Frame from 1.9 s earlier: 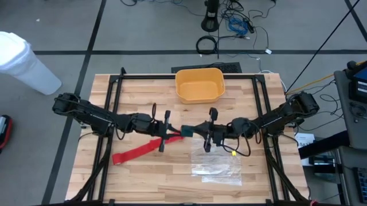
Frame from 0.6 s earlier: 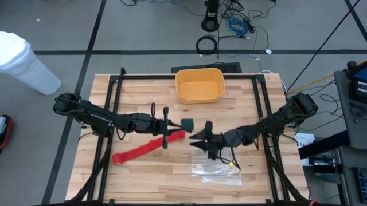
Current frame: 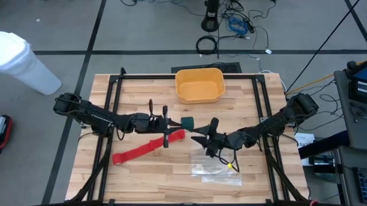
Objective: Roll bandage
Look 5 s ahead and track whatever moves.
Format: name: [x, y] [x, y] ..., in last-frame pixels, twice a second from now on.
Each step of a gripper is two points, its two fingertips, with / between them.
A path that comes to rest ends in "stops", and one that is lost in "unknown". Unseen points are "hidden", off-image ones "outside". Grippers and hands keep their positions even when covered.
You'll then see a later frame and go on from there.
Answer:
robot's left gripper: [185, 126]/[185, 126] [185, 121]/[185, 121] [186, 122]/[186, 123] [186, 123]/[186, 124] [186, 125]/[186, 126] [184, 130]/[184, 131] [181, 143]/[181, 143] [183, 137]/[183, 137] [185, 120]/[185, 121] [187, 122]/[187, 123] [187, 123]/[187, 124]
robot's right gripper: [191, 137]/[192, 130] [193, 128]/[194, 124] [191, 126]/[192, 124] [189, 126]/[189, 126] [187, 133]/[187, 133] [188, 137]/[188, 137] [187, 140]/[187, 140] [184, 141]/[185, 138] [195, 138]/[196, 131] [193, 136]/[193, 133] [191, 125]/[190, 124]

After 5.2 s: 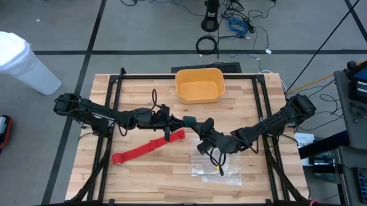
green bandage roll: [189, 121] [190, 122] [190, 124] [188, 123] [187, 128] [186, 136] [186, 146] [188, 156] [190, 164] [193, 167] [193, 169]
robot's left gripper: [187, 123]/[187, 124] [187, 124]/[187, 125] [187, 125]/[187, 126] [187, 121]/[187, 122] [186, 124]/[186, 126] [185, 125]/[185, 126] [182, 124]/[182, 125] [176, 135]/[176, 136] [177, 152]/[177, 154] [183, 152]/[181, 158] [182, 152]/[180, 159]
robot's right gripper: [190, 124]/[190, 122] [190, 122]/[190, 121] [190, 121]/[190, 121] [191, 128]/[191, 128] [188, 142]/[188, 142] [191, 134]/[191, 134] [193, 134]/[194, 130] [193, 140]/[193, 137] [193, 139]/[193, 136] [202, 162]/[201, 158] [200, 172]/[200, 165]

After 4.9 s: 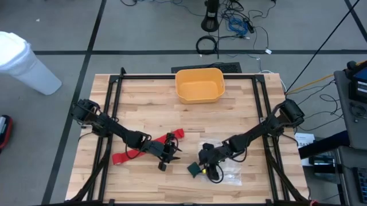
green bandage roll: [194, 169] [192, 171] [189, 170] [186, 164] [184, 163] [183, 162] [181, 157] [180, 150] [179, 148] [178, 145] [178, 145]
robot's left gripper: [182, 152]/[180, 158] [182, 152]/[180, 159] [181, 153]/[179, 160] [181, 152]/[180, 159] [181, 153]/[179, 160] [181, 153]/[179, 160] [177, 143]/[177, 150] [175, 136]/[175, 143] [176, 138]/[176, 145] [172, 141]/[172, 148] [175, 141]/[175, 148]
robot's right gripper: [200, 172]/[199, 165] [199, 179]/[197, 172] [195, 177]/[194, 170] [188, 165]/[188, 159] [188, 166]/[188, 161] [188, 164]/[188, 164] [185, 159]/[185, 159] [184, 151]/[184, 151] [183, 149]/[183, 149] [181, 143]/[181, 143] [182, 148]/[182, 148]

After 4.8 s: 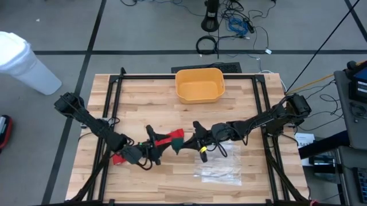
green bandage roll: [177, 144] [178, 145] [180, 141] [183, 134] [186, 134] [188, 134] [189, 134] [188, 134] [188, 133] stops
robot's left gripper: [171, 136]/[173, 143] [178, 138]/[179, 145] [181, 137]/[181, 138] [184, 128]/[184, 129] [187, 129]/[187, 130] [189, 130]/[189, 131] [189, 131]/[189, 132] [188, 131]/[188, 132] [188, 130]/[188, 130] stops
robot's right gripper: [182, 147]/[182, 147] [182, 150]/[182, 150] [183, 149]/[182, 146] [192, 145]/[192, 140] [187, 144]/[187, 140] [187, 141]/[187, 137] [186, 137]/[186, 135] [185, 135]/[185, 134] [187, 144]/[187, 144] [190, 140]/[190, 140] [187, 133]/[187, 129]

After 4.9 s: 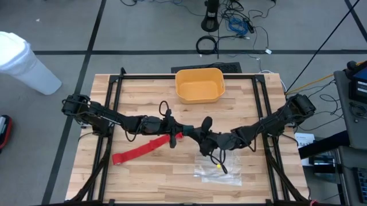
green bandage roll: [189, 130] [189, 130] [189, 131] [188, 131] [187, 129] [187, 128] [186, 127] [187, 127] [187, 130] [186, 136] [185, 140]
robot's right gripper: [188, 134]/[188, 131] [187, 132]/[187, 130] [188, 142]/[188, 141] [188, 145]/[188, 145] [187, 133]/[187, 133] [188, 137]/[188, 137] [189, 146]/[189, 146] [188, 134]/[188, 134] [187, 126]/[187, 126] [186, 133]/[186, 126] [188, 136]/[188, 129]

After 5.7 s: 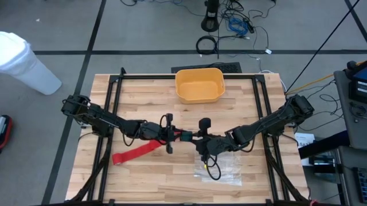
green bandage roll: [186, 136] [186, 138] [185, 145] [185, 143] [185, 140] [185, 144] [185, 147] [184, 144] [183, 141] stops
robot's left gripper: [187, 133]/[187, 134] [187, 136]/[187, 136] [187, 142]/[187, 142] [187, 139]/[187, 139] [187, 137]/[187, 138] [186, 140]/[186, 141] [186, 143]/[186, 144] [186, 140]/[186, 141] stops
robot's right gripper: [189, 138]/[189, 134] [189, 137]/[189, 135] [189, 133]/[189, 133] [189, 141]/[189, 141] [184, 140]/[184, 140] [184, 138]/[184, 138] [185, 135]/[185, 135] [187, 144]/[187, 142] [185, 150]/[185, 147] [184, 146]/[184, 143] [183, 147]/[183, 144]

